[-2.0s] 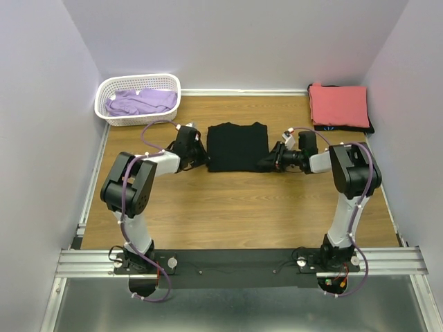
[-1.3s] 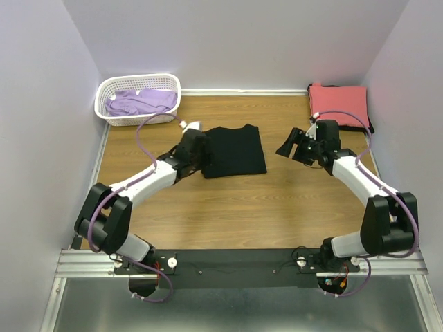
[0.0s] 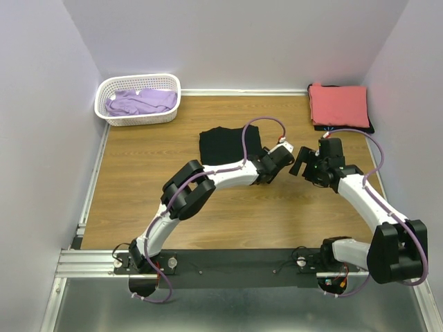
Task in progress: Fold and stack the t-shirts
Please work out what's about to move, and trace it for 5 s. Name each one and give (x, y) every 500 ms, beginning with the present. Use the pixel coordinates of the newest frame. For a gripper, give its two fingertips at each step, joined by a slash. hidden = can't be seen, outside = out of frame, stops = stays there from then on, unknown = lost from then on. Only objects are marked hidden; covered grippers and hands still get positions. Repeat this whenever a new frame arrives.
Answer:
black t-shirt: (231, 150) (231, 150) (231, 149) (232, 148) (232, 147) (231, 147) (232, 147) (243, 142) (266, 130) (286, 119) (292, 114)
robot's left gripper: (256, 166)/(265, 173) (260, 170)/(260, 170) (254, 169)/(254, 169) (252, 168)/(252, 168) (252, 159)/(252, 159) (252, 160)/(252, 160) (249, 161)/(253, 164) (182, 130)/(205, 130) (165, 144)/(187, 142) (162, 160)/(184, 157) (161, 161)/(182, 157)
robot's right gripper: (291, 171)/(311, 179) (291, 171)/(310, 179) (278, 166)/(293, 176) (263, 148)/(271, 161) (252, 141)/(259, 154) (238, 142)/(244, 151) (242, 151)/(242, 151) (254, 141)/(254, 141) (285, 122)/(285, 122) (302, 108)/(302, 108) (307, 96)/(307, 96)

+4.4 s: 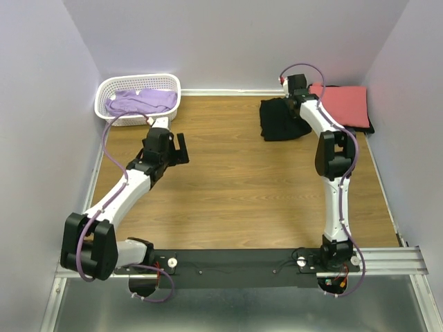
black t-shirt: (284, 120) (291, 115) (297, 110) (302, 108) (306, 103) (312, 97) (316, 92) (319, 91) (324, 94) (330, 98) (345, 98)
robot's left gripper: (163, 156)/(185, 153) (161, 160)/(183, 156) (162, 164)/(183, 160) (163, 165)/(184, 161) (165, 165)/(186, 162) (166, 166)/(187, 162) stops
robot's right gripper: (300, 113)/(300, 113) (307, 97)/(307, 97) (312, 94)/(312, 94) (318, 93)/(318, 93) (322, 86)/(322, 86) (324, 80)/(324, 80) (326, 75)/(326, 75) (328, 75)/(328, 75) (336, 79)/(336, 79) (341, 83)/(341, 83) (340, 90)/(356, 83)

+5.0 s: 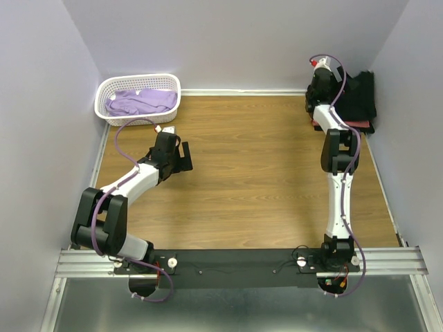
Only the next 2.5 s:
robot's left gripper: (168, 167)/(189, 164) (167, 160)/(188, 156) (157, 145)/(179, 140) (135, 132)/(160, 125) (75, 157)/(99, 146) (101, 164)/(123, 151)
robot's right gripper: (340, 90)/(356, 83) (350, 77)/(371, 73) (319, 95)/(340, 95) (336, 102)/(360, 106) (352, 127)/(381, 133) (340, 136)/(367, 141)

